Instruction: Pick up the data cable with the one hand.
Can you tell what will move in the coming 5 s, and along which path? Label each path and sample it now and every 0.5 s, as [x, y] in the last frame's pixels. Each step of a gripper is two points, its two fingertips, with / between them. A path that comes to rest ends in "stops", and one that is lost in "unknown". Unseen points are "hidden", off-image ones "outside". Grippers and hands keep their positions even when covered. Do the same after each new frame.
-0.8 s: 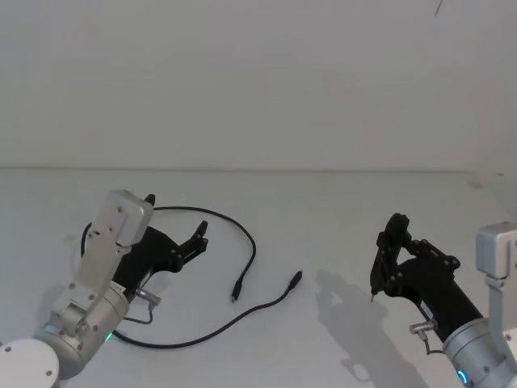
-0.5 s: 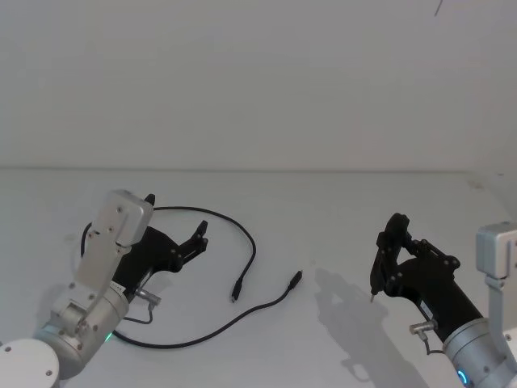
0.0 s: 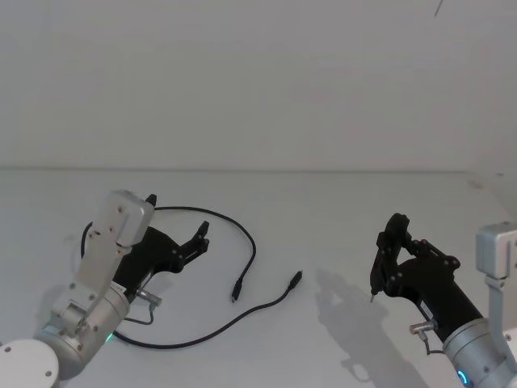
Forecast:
black data cable: [191, 280] [191, 280] [191, 280] [191, 280] [191, 280] [191, 280] [193, 280] [198, 278] [202, 276] stops
black electric screwdriver: [387, 254] [387, 256] [387, 257] [387, 257] [387, 257] [387, 257] [387, 257] [387, 257] [384, 249] [370, 226] [357, 205]
robot's left gripper: [156, 198]/[207, 226] [175, 217]/[223, 248] [202, 262]/[243, 297] [212, 281]/[251, 318] [221, 291]/[256, 327] [244, 302]/[262, 321] [258, 314]/[260, 317] [266, 298]/[269, 301] [264, 289]/[266, 292] stops
robot's right gripper: [383, 236]/[399, 232] [383, 236]/[399, 232] [383, 236]/[399, 232] [383, 236]/[399, 232] [383, 236]/[399, 232] [383, 236]/[399, 232] [384, 236]/[399, 232] [383, 236]/[399, 232] [382, 231]/[398, 227] [369, 201]/[384, 198] [357, 184]/[372, 182]

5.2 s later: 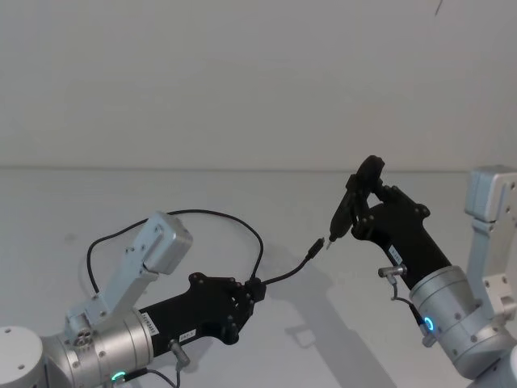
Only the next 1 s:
black electric screwdriver: [354, 199] [354, 188] [347, 197]
robot's right gripper: [355, 179]/[370, 177] [355, 168]/[371, 167] [349, 178]/[364, 176]

